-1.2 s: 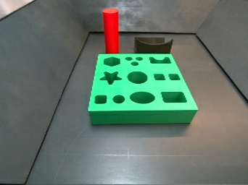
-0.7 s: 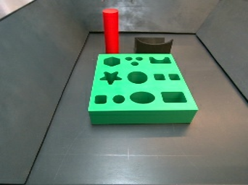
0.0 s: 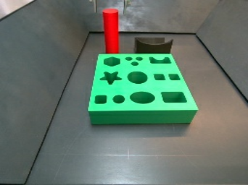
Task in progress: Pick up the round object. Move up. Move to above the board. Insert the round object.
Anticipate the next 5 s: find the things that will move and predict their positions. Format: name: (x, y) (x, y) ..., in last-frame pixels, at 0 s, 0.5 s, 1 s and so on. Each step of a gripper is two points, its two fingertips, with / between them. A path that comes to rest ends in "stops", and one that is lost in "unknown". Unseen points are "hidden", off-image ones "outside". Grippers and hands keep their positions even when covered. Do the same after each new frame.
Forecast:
red cylinder: (111, 33) (111, 33) (111, 33) (111, 33) (109, 30) (107, 16) (104, 1) (101, 0) (102, 0) (109, 0) (121, 8)
gripper: (124, 15)/(99, 14) (123, 24)/(99, 22) (117, 24)/(106, 23) (118, 24)/(107, 23) (117, 24)/(106, 24) (116, 8)/(104, 8) outside outside outside outside outside

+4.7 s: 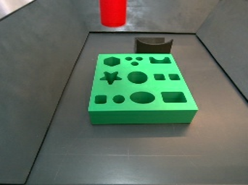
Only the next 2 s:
red cylinder: (113, 0) (127, 14) (139, 30) (141, 48) (142, 51)
gripper: outside outside (153, 19)/(134, 17) (151, 37)/(134, 35) (154, 44)/(138, 43)

